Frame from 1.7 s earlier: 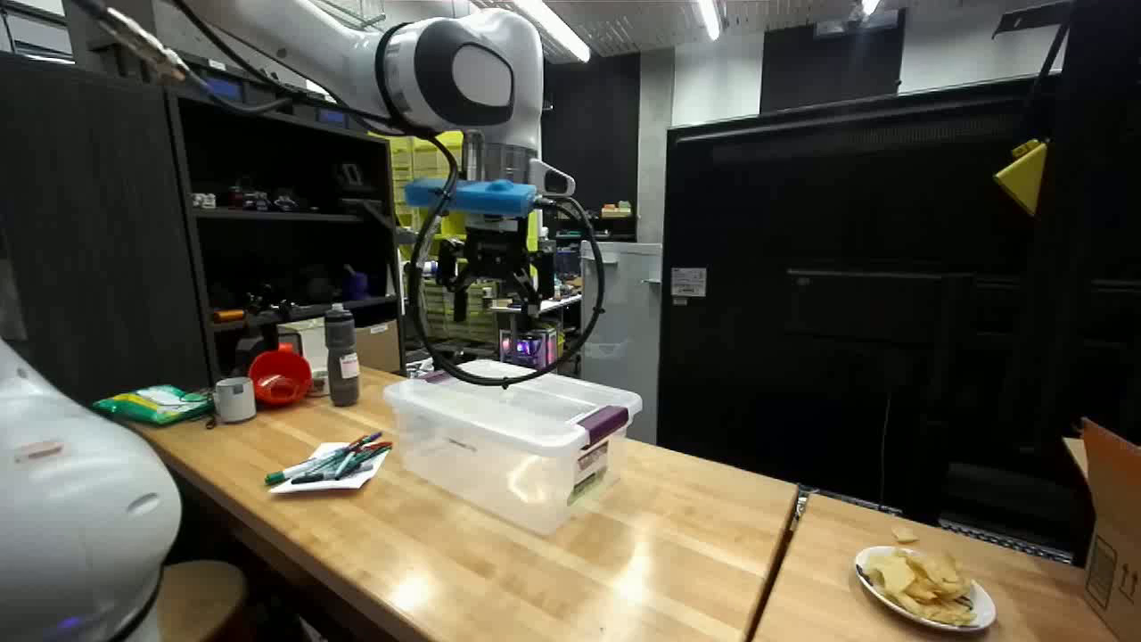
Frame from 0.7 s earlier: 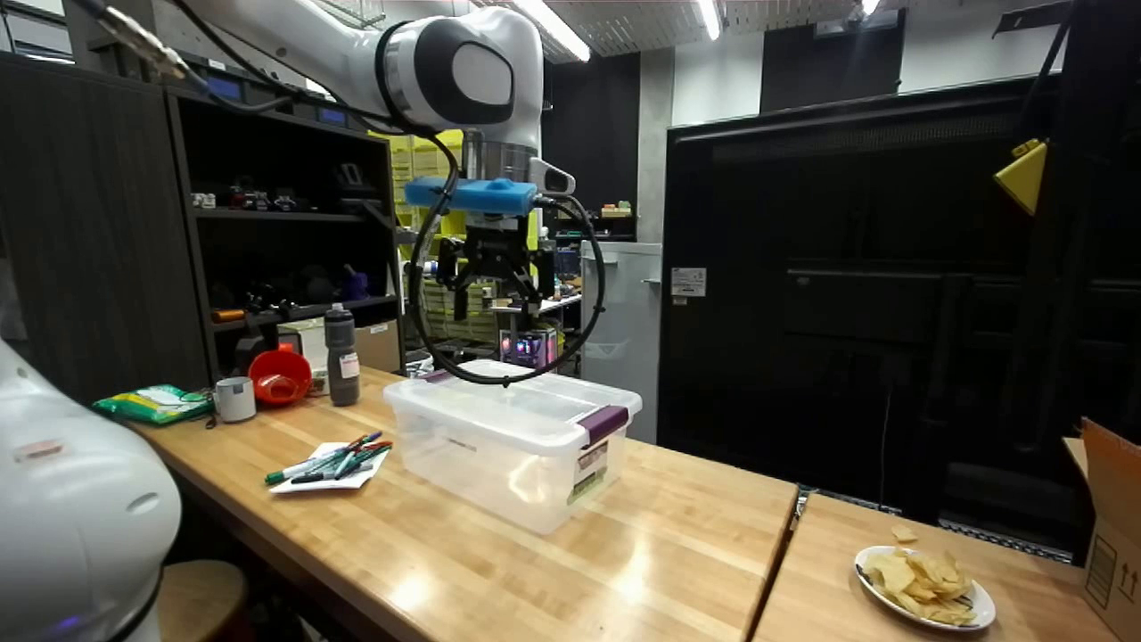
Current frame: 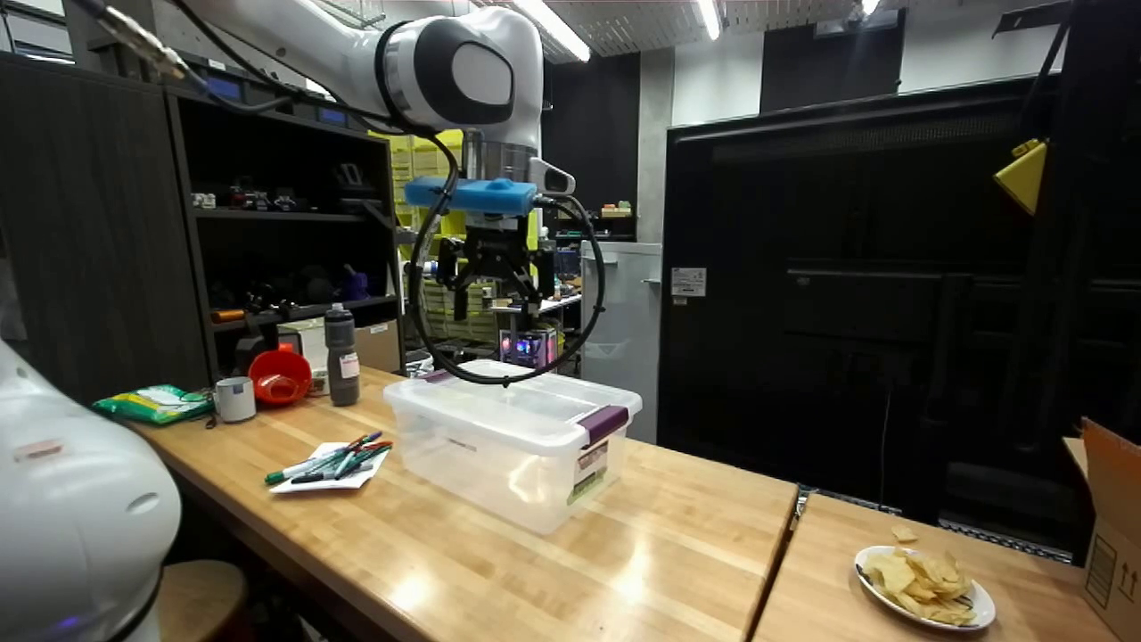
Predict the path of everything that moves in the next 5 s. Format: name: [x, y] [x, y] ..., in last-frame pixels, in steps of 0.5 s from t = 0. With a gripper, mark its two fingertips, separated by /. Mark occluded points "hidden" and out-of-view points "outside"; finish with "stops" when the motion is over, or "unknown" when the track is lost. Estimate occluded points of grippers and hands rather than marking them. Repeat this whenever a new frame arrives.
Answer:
gripper: [524, 334]/[464, 324] [524, 335]/[464, 325] [523, 326]/[467, 315] [539, 320]/[497, 308] [560, 335]/[519, 326] [585, 317]/[540, 315] [621, 319]/[573, 320] [647, 337]/[599, 337] [652, 365]/[603, 363] [643, 389]/[594, 385] [626, 403]/[577, 396]

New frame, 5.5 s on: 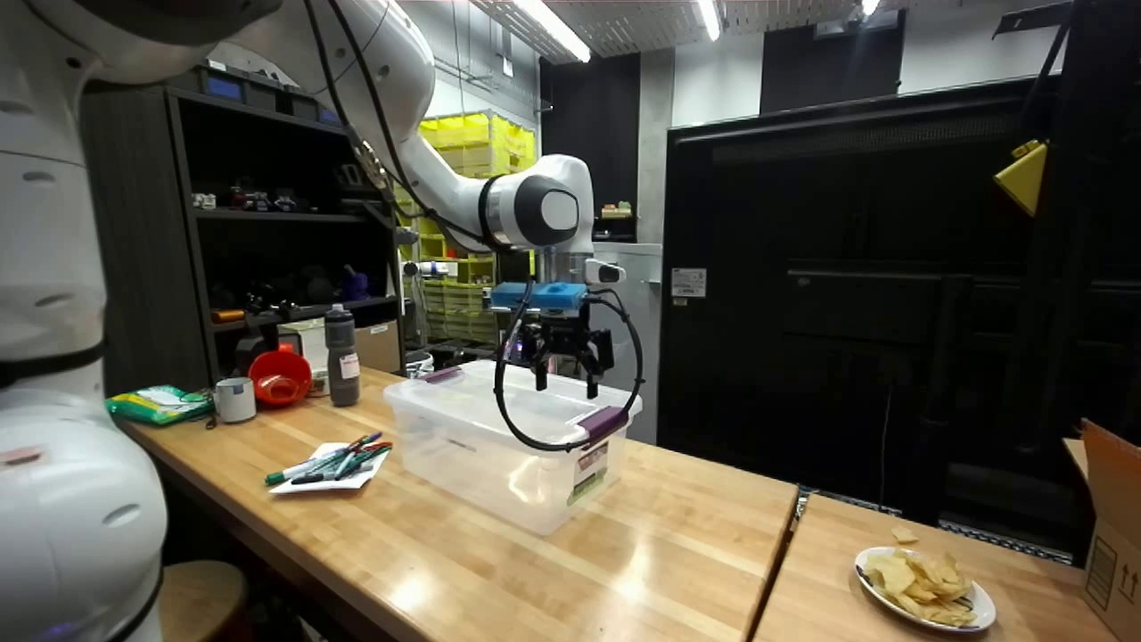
gripper: [592, 399]/[545, 391] [582, 403]/[535, 396] [590, 388]/[544, 382] [602, 382]/[555, 376] [613, 390]/[567, 382] [613, 400]/[568, 390] [623, 406]/[577, 394] [636, 409]/[589, 396] [639, 425]/[591, 410] [635, 427]/[588, 411] [626, 424]/[580, 409]

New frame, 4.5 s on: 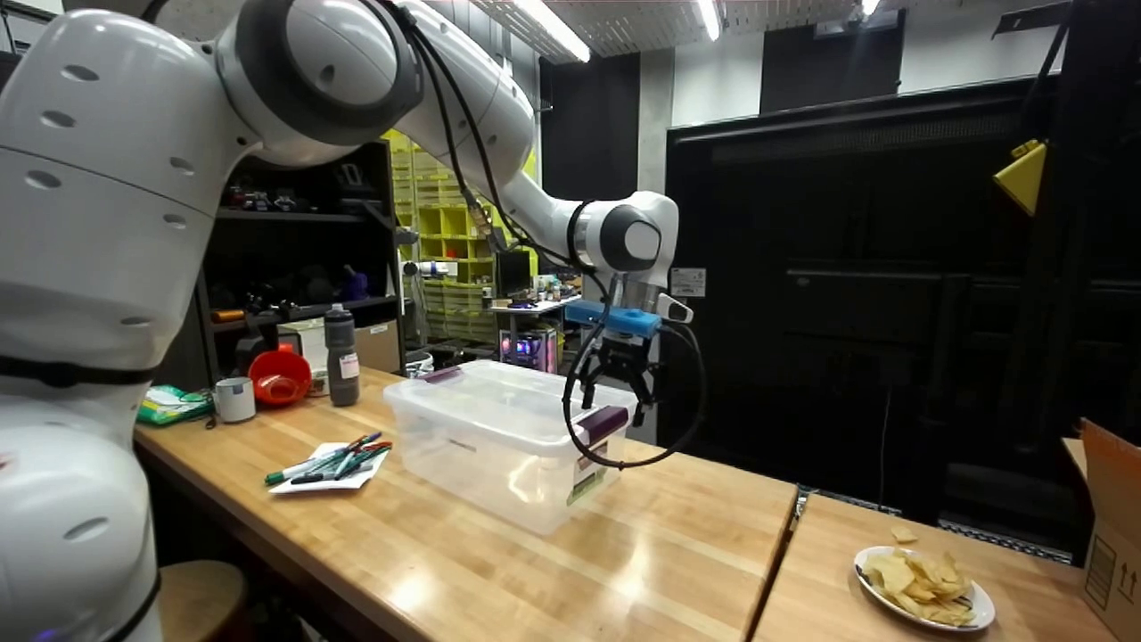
clear plastic box with lid and purple latches: [512, 444] [512, 444] [512, 444] [512, 444] [512, 444] [512, 444] [512, 444] [503, 445] [452, 451] [369, 455] [352, 469]
white paper sheet: [330, 469] [330, 469] [330, 469] [330, 469] [330, 469] [330, 469] [330, 469] [328, 469] [316, 470] [281, 475] [263, 478]
pile of markers: [332, 460] [332, 460] [332, 460] [332, 460] [332, 460] [332, 460] [332, 460] [330, 461] [319, 464] [286, 469] [268, 471]
gripper: [635, 427]/[587, 411] [626, 424]/[579, 408] [621, 415]/[576, 399] [627, 415]/[582, 399] [631, 425]/[586, 407] [631, 431]/[590, 415] [620, 425]/[602, 417] [619, 424]/[601, 417] [583, 423]/[564, 415] [520, 394]/[503, 380] [499, 342]/[486, 322]

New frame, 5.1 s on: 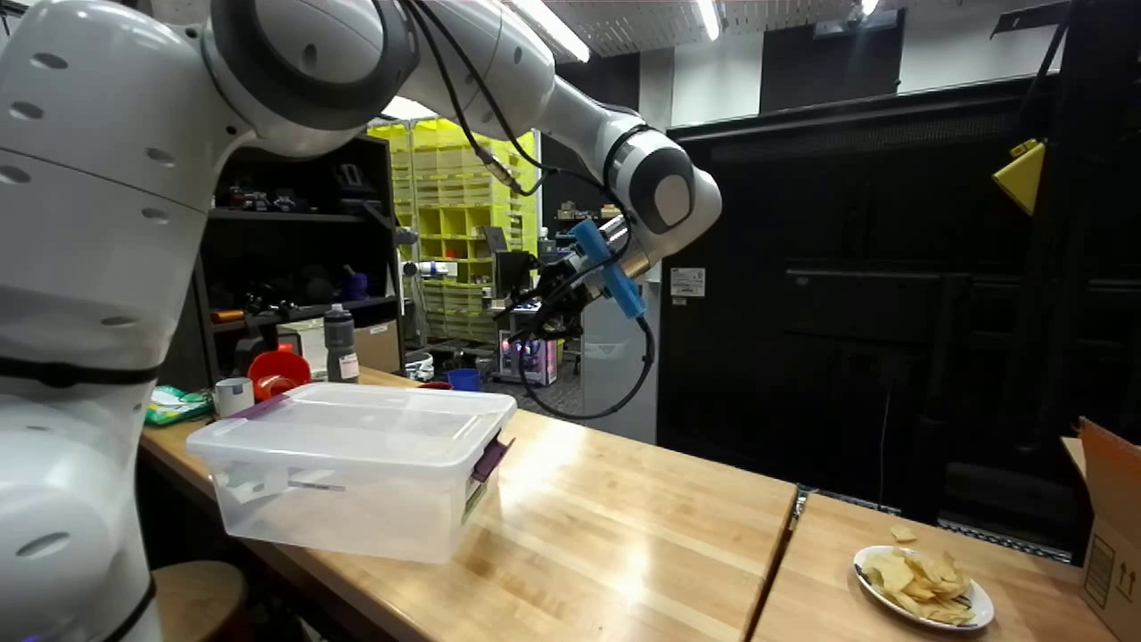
gripper: [506, 343]/[493, 323] [558, 330]/[521, 299] [566, 307]/[512, 284] [511, 337]/[451, 329] [479, 349]/[416, 350] [478, 360]/[415, 362] [485, 373]/[425, 378] [481, 372]/[424, 391] [463, 390]/[436, 402] [435, 408]/[434, 409] [434, 414]/[433, 414]

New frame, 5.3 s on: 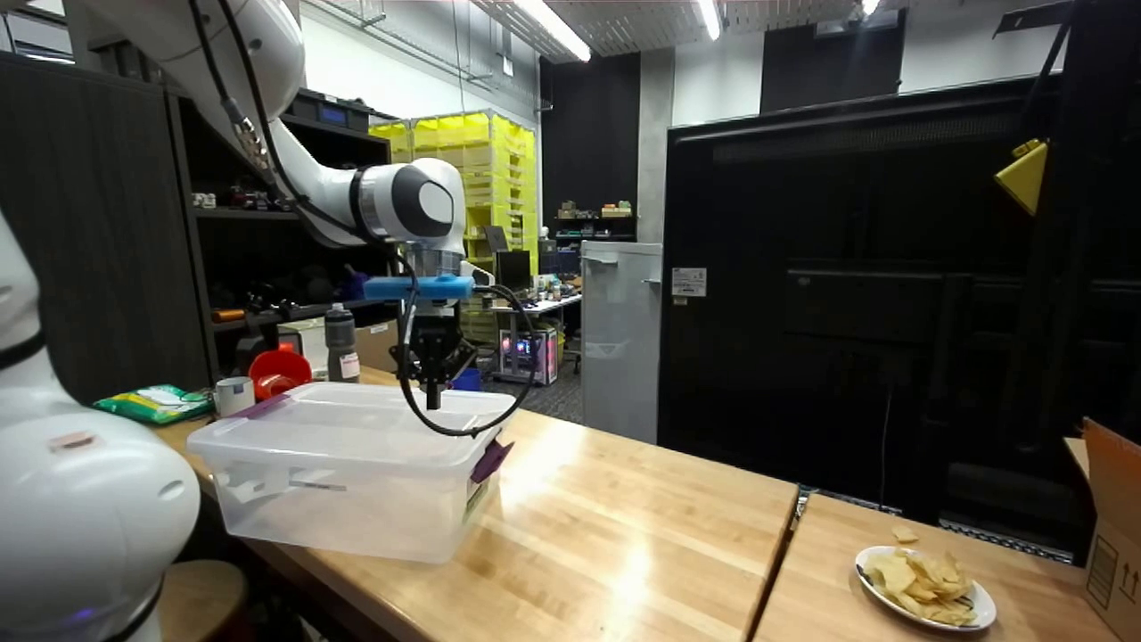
gripper: [435, 412]/[434, 412] [438, 412]/[437, 412] [441, 421]/[440, 421] [448, 407]/[447, 407] [469, 396]/[469, 396] [478, 393]/[478, 393] [479, 391]/[478, 391] [485, 388]/[485, 388] [489, 386]/[489, 386] [497, 390]/[496, 390] [497, 396]/[496, 396]

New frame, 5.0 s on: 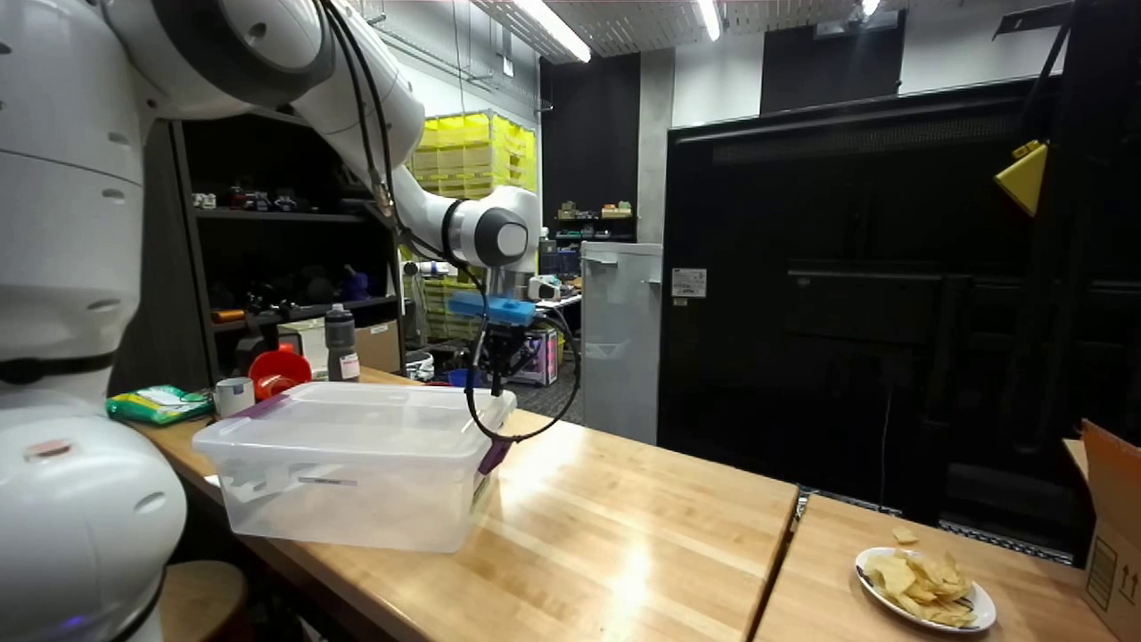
clear plastic box with lid and purple latches: [357, 465] [357, 465] [354, 466] [349, 467] [348, 467] [348, 467] [348, 467] [348, 467] [358, 466] [380, 465] [398, 464]
gripper: [497, 396]/[496, 396] [496, 397]/[495, 397] [496, 398]/[495, 398] [491, 400]/[490, 400] [478, 400]/[477, 400] [485, 393]/[484, 393] [486, 397]/[486, 397] [486, 404]/[485, 404] [490, 403]/[490, 403] [517, 401]/[517, 401] [542, 397]/[542, 397]

